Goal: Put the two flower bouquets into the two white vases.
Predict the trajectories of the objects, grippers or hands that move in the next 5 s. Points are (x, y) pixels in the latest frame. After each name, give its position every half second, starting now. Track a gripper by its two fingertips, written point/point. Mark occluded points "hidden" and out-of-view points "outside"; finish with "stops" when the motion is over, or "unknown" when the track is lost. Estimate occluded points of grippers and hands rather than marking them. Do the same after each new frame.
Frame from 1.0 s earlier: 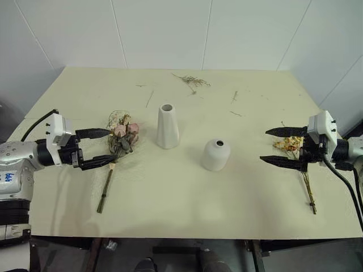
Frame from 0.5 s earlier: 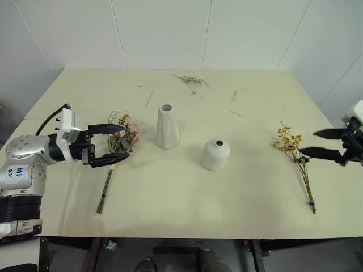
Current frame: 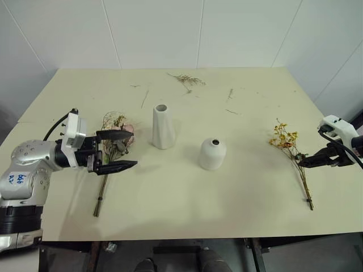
yellow flower bouquet: (293, 158) (293, 158) (288, 157) (274, 129) (258, 55) (227, 60) (235, 64) (233, 72) (226, 84) (216, 108) (219, 109)
left gripper: (134, 134)/(138, 162) (126, 127)/(132, 156) (125, 125)/(130, 155) (125, 122)/(130, 151) (122, 117)/(128, 144) (127, 114)/(134, 141) (130, 114)/(137, 141) (130, 113)/(137, 139) (129, 112)/(138, 138) (126, 115)/(135, 140) (92, 137)/(106, 154)
right gripper: (301, 160)/(298, 164) (298, 172)/(295, 175) (292, 172)/(289, 175) (282, 149)/(280, 151) (245, 95)/(243, 98) (214, 102)/(212, 106) (223, 106)/(221, 109) (222, 111)/(219, 114) (218, 117)/(215, 121) (225, 122)/(215, 140) (258, 122)/(249, 147)

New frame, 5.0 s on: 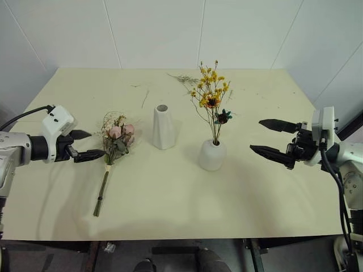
pink rose bouquet: (115, 152) (115, 152) (115, 152) (120, 150) (118, 121) (120, 72) (133, 49) (144, 28) (147, 32) (151, 35) (165, 42)
left gripper: (92, 135)/(106, 152) (94, 162)/(109, 173) (105, 169)/(119, 177) (106, 164)/(110, 168) (113, 143)/(115, 144) (128, 102)/(130, 105) (147, 79)/(150, 81) (163, 58)/(167, 60) (165, 60)/(169, 63) (167, 62)/(170, 65) (176, 69)/(180, 72)
right gripper: (259, 122)/(250, 146) (246, 126)/(242, 155) (237, 140)/(234, 171) (239, 138)/(235, 169) (242, 138)/(238, 169) (245, 135)/(240, 167) (248, 133)/(241, 164) (251, 132)/(241, 163) (253, 132)/(242, 162) stops

